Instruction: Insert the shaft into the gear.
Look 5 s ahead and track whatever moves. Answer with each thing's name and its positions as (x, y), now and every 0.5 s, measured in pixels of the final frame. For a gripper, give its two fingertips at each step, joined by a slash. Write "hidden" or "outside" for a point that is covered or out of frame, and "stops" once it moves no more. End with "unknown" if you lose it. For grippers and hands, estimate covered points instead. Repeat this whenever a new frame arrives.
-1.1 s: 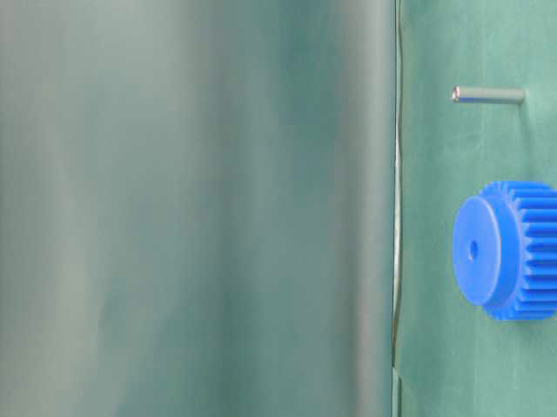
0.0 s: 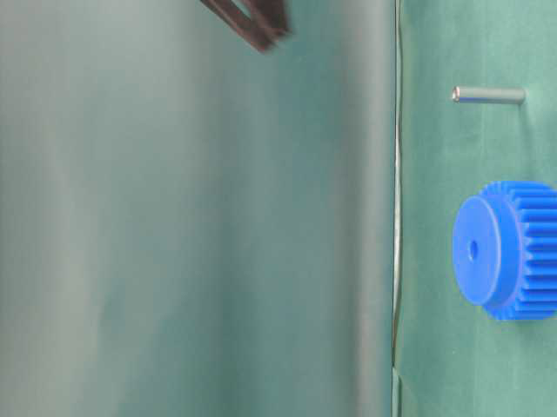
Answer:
silver metal shaft: (488, 95) (488, 95) (488, 95) (479, 98) (448, 105) (396, 125) (389, 211) (401, 250) (427, 250) (457, 251) (483, 251)
black robot gripper: (284, 37)/(267, 49) (435, 88)/(397, 97) (480, 101)/(439, 107) (455, 104)/(444, 109) (423, 112)/(413, 116) (370, 132)/(361, 136) (360, 219)/(352, 221) (373, 257)/(365, 261) (399, 259)/(390, 262) (428, 262)/(419, 265) (454, 263)/(445, 265)

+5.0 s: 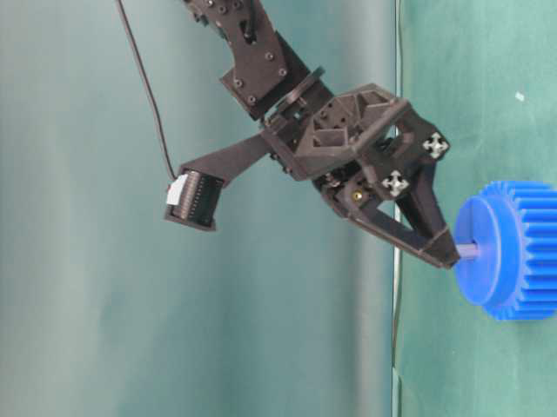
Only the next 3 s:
silver metal shaft: (483, 251) (496, 251) stops
black robot gripper: (454, 263)/(445, 265) (468, 262)/(458, 263) (471, 262)/(455, 262) (476, 265)/(437, 258) (429, 251)/(393, 245) (344, 162)/(319, 167) (260, 73)/(245, 89)

